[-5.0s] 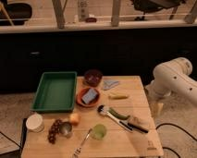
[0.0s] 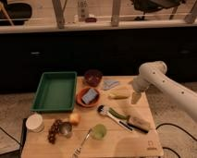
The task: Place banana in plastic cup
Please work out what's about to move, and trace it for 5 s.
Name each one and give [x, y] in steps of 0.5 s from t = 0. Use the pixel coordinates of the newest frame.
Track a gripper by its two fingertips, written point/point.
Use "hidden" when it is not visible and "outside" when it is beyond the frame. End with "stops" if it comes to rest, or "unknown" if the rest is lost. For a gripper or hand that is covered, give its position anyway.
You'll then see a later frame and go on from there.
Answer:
robot's right gripper: [130, 102]/[127, 84] [127, 102]/[125, 85] [126, 103]/[123, 86] [125, 104]/[122, 87] [124, 104]/[122, 88] [124, 105]/[121, 89] [124, 105]/[121, 89] stops

